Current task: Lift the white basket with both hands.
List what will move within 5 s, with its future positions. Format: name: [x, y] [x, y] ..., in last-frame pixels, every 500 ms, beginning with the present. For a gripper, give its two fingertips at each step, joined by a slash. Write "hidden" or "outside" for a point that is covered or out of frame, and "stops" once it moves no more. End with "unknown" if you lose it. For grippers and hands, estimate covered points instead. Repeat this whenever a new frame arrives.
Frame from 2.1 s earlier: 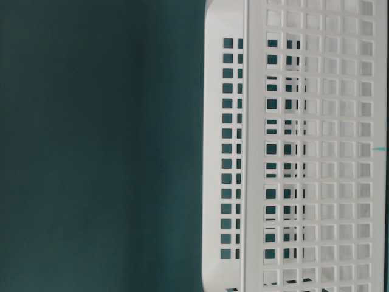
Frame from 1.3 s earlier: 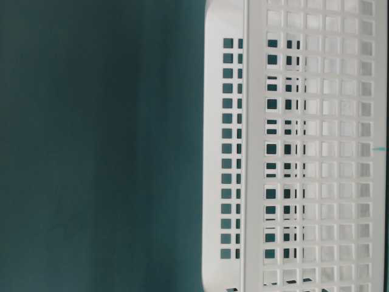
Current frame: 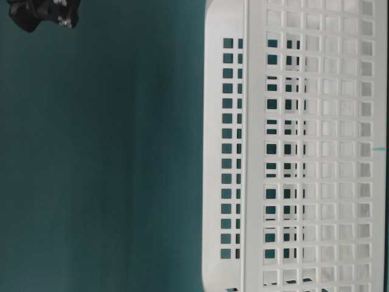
white plastic basket: [294, 147] [294, 147] [294, 147] [294, 147] [294, 147] [293, 149] [292, 150] [289, 150] [212, 147] [135, 144] [67, 140]
left gripper: outside outside [214, 280]/[214, 283] [258, 272]/[258, 277] [274, 273]/[274, 280] [277, 285]/[277, 290] [276, 288]/[276, 291] [275, 289]/[275, 291] [194, 286]/[194, 291] [113, 283]/[113, 291] [52, 281]/[52, 291]
right gripper: outside [192, 6]/[192, 2] [233, 9]/[233, 6] [269, 15]/[269, 10] [288, 23]/[287, 18] [295, 13]/[292, 4] [294, 11]/[291, 0] [291, 12]/[288, 0] [214, 8]/[211, 0] [137, 3]/[133, 0] [78, 0]/[74, 0]

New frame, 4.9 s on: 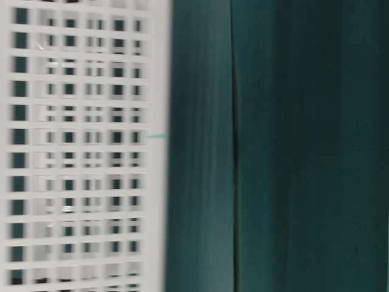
white plastic basket: [76, 141] [37, 138] [14, 133] [7, 129] [15, 135] [65, 145] [158, 149] [222, 157] [265, 150] [280, 153] [291, 150]
left gripper: [52, 281]/[52, 291] outside outside outside outside outside [146, 291]/[144, 291] [200, 291]/[197, 291] [250, 291]/[248, 291] [265, 291]/[263, 291] [277, 291]/[275, 291]
right gripper: [78, 0]/[74, 0] outside outside outside outside outside [157, 12]/[156, 0] [225, 19]/[225, 0] [267, 14]/[265, 0] [286, 16]/[283, 0] [295, 12]/[293, 0]

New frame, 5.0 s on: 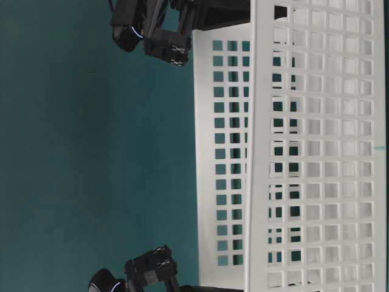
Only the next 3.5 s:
white plastic basket: [291, 150] [292, 151] [294, 150] [297, 147] [297, 147] [296, 145] [271, 145] [265, 151]
left gripper: [277, 291]/[275, 291] [277, 291]/[275, 291] [276, 285]/[274, 291] [272, 268]/[271, 291] [268, 263]/[267, 272] [248, 258]/[248, 261] [188, 254]/[188, 258] [144, 258]/[144, 261]
right gripper: [295, 12]/[293, 0] [298, 12]/[295, 0] [297, 18]/[294, 0] [290, 34]/[288, 0] [272, 47]/[278, 0] [258, 56]/[269, 0] [234, 58]/[248, 0] [216, 53]/[227, 0]

